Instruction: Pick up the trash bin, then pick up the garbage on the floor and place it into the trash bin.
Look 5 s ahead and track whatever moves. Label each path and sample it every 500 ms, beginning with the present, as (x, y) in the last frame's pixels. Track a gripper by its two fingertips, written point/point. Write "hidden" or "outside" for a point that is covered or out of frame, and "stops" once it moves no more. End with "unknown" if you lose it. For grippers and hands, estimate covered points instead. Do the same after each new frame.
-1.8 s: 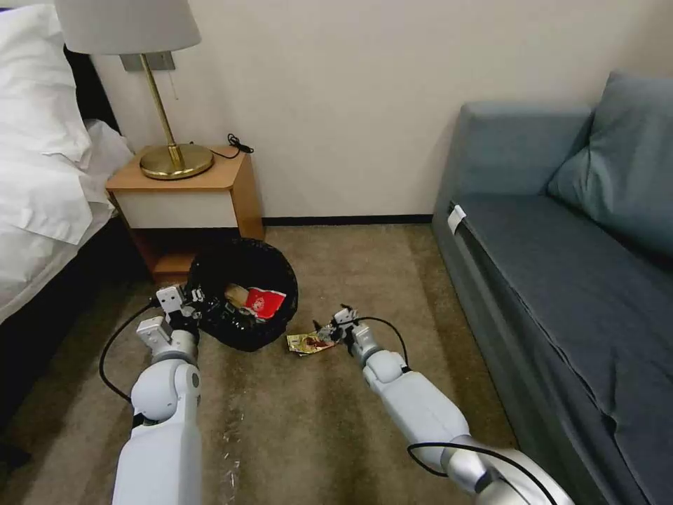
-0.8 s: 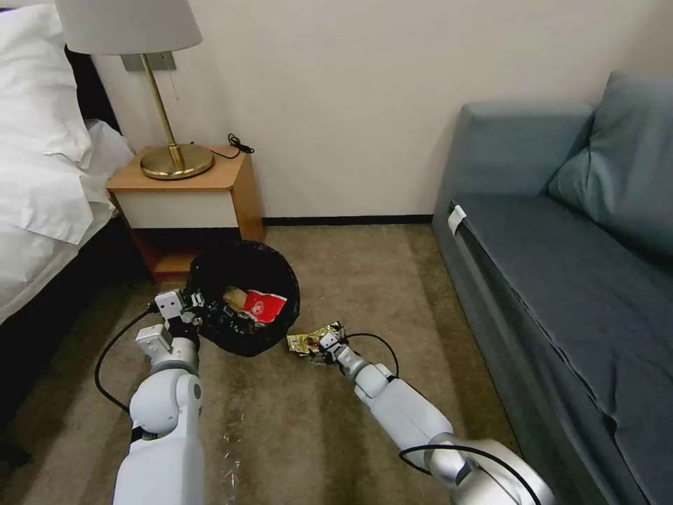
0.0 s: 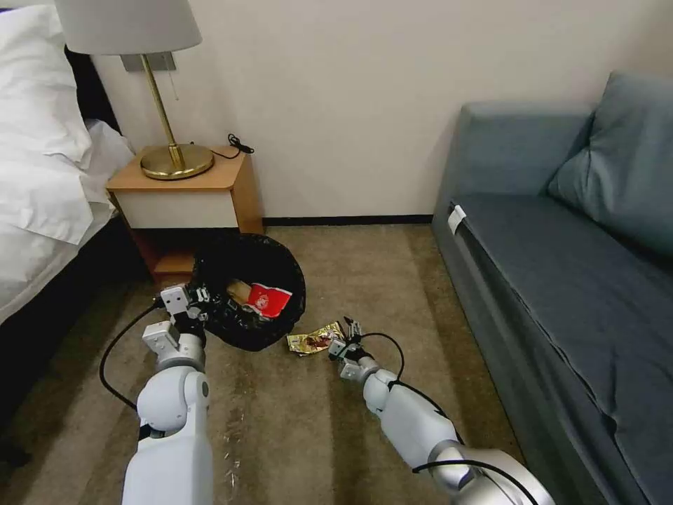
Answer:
trash bin with black liner: (249, 292) (250, 292) (258, 297) (267, 297) (277, 295) (284, 291) stops
gold snack wrapper: (316, 340) (316, 340) (316, 340) (316, 340) (316, 340) (316, 340) (317, 342) (314, 350) (314, 354) (312, 364) (313, 364)
red packet: (268, 301) (269, 301) (274, 306) (283, 305) (290, 303) (299, 301) stops
tan piece of garbage: (240, 291) (241, 291) (246, 295) (253, 294) (263, 290) (270, 288) stops
robot's left gripper: (198, 278)/(200, 278) (198, 279)/(200, 278) (207, 281)/(209, 280) (217, 278)/(219, 278) (228, 275)/(230, 274) (237, 272)/(239, 271) (239, 271)/(241, 271) (238, 271)/(240, 270) stops
robot's right gripper: (346, 319)/(332, 345) (343, 328)/(325, 354) (349, 323)/(322, 338) (354, 332)/(328, 344) (351, 327)/(324, 340) (348, 325)/(321, 338) (346, 329)/(320, 345) (344, 333)/(318, 349) (341, 336)/(316, 353) (340, 340)/(315, 359) (345, 356)/(321, 376)

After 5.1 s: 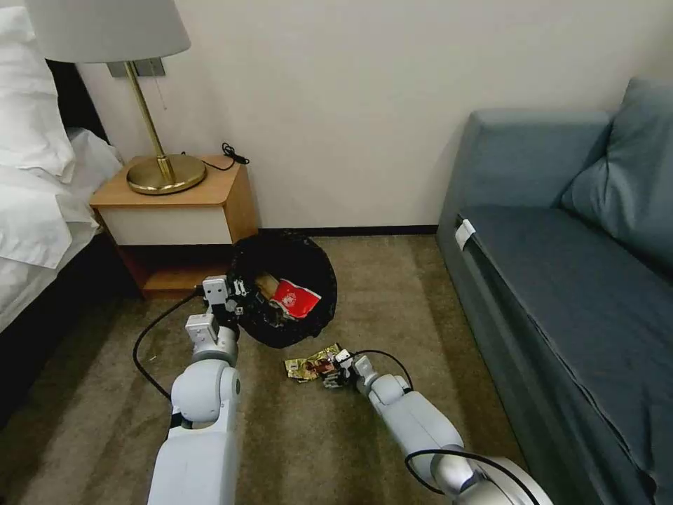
gold snack wrapper: (313, 364) (314, 364) (312, 364) (307, 364) (306, 354) (331, 317) (379, 272) (361, 238) (307, 246) (286, 282) (288, 305)
robot's left gripper: (234, 269)/(236, 268) (232, 270)/(235, 270) (233, 270)/(235, 270) (233, 270)/(235, 270) (225, 270)/(228, 270) (222, 269)/(224, 269) (223, 273)/(225, 273) (230, 282)/(232, 281) (234, 281)/(236, 280) stops
robot's right gripper: (345, 355)/(321, 375) (344, 360)/(324, 376) (337, 362)/(330, 368) (334, 364)/(334, 364) (326, 347)/(326, 347) (355, 317)/(355, 317) (410, 274)/(410, 274) (395, 233)/(395, 233) (338, 238)/(338, 238) (316, 279)/(316, 279) (310, 290)/(301, 296)

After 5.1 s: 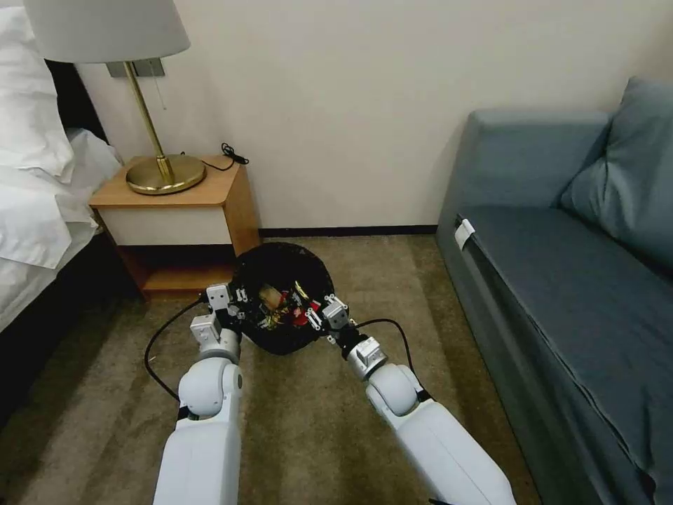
trash bin with black liner: (283, 298) (280, 299) (241, 303) (227, 312) (224, 320) (214, 325) stops
gold snack wrapper: (288, 307) (286, 319) (255, 314) (247, 312) (246, 314) (239, 309) (238, 310) hidden hidden hidden hidden
red packet: (299, 308) (296, 307) (265, 306) (257, 306) (255, 310) (247, 305) (246, 305) hidden hidden hidden hidden
tan piece of garbage: (271, 297) (268, 298) (234, 308) (224, 319) (222, 328) hidden hidden hidden hidden hidden hidden
robot's left gripper: (237, 280)/(239, 279) (234, 282)/(236, 281) (189, 300)/(191, 299) (184, 306)/(186, 305) (180, 319)/(181, 318) (170, 326)/(182, 315) (155, 303)/(189, 283) (231, 269)/(269, 265) (238, 282)/(275, 282) (230, 297)/(266, 294) (228, 293)/(265, 292)
robot's right gripper: (310, 289)/(300, 296) (365, 240)/(330, 256) (430, 265)/(390, 273) (429, 285)/(391, 293) (430, 289)/(391, 297) (426, 292)/(387, 301) (439, 283)/(399, 288) (467, 283)/(425, 282) (467, 268)/(423, 270) (459, 271)/(416, 273) (455, 271)/(413, 274)

